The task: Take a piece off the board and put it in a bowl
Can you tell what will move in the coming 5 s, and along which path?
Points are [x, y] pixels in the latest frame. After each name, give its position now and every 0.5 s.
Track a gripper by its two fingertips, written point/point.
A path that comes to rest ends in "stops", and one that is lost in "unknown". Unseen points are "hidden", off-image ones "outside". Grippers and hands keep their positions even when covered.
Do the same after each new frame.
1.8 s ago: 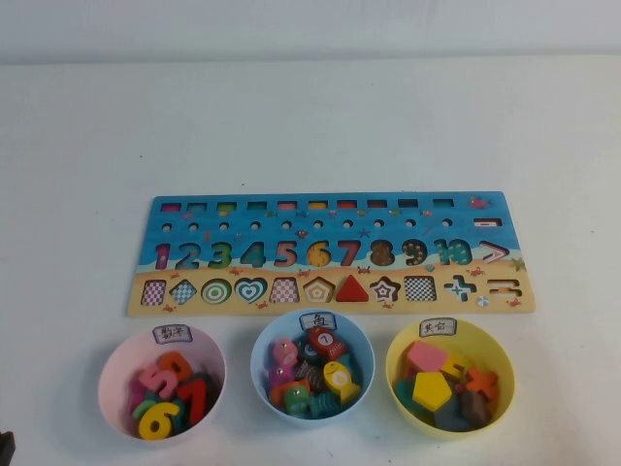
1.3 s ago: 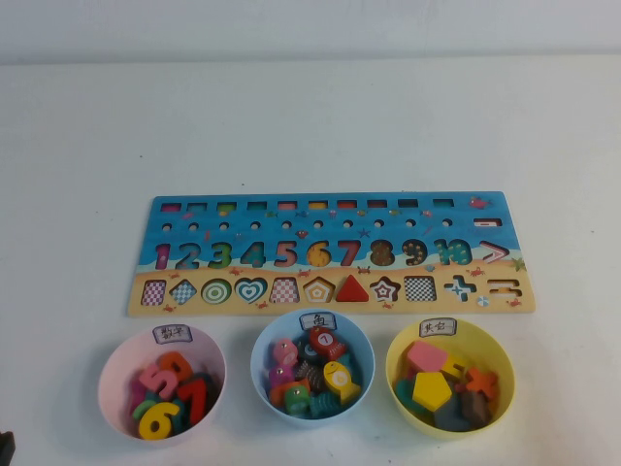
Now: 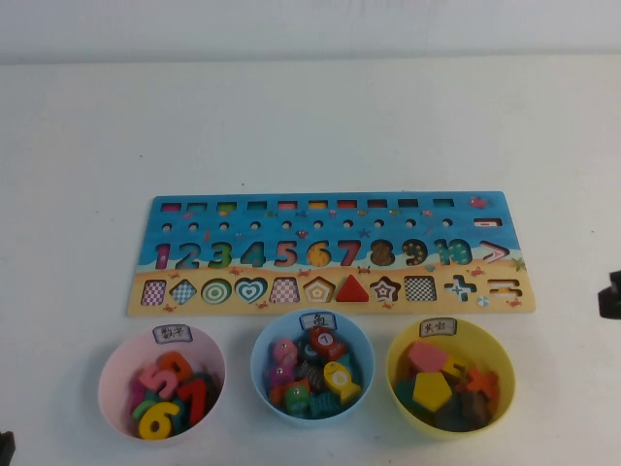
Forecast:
robot's right gripper: [607, 305]/[607, 305] [454, 267]/[454, 267] [386, 273]/[387, 269] [368, 291]/[364, 263] [360, 305]/[354, 272] [356, 302]/[352, 270] [355, 299]/[351, 267] [355, 296]/[351, 265] [355, 298]/[352, 270] [356, 298]/[353, 277] [356, 290]/[354, 269]

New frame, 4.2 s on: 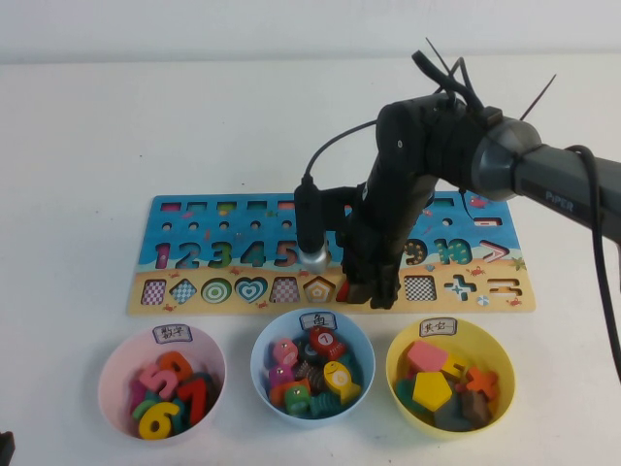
red triangle piece: [352, 289] [353, 283] [355, 272] [396, 275] [447, 324] [460, 354] [456, 360] [453, 365] stops
robot's right gripper: [356, 298]/[353, 275] [356, 298]/[354, 277] [356, 281]/[354, 260] [383, 261]/[400, 241] [457, 330]/[483, 319] [470, 371]/[496, 360] [458, 376]/[483, 367] [450, 378]/[484, 367] [460, 352]/[463, 351] [548, 412]/[548, 411] [574, 375]/[574, 375]

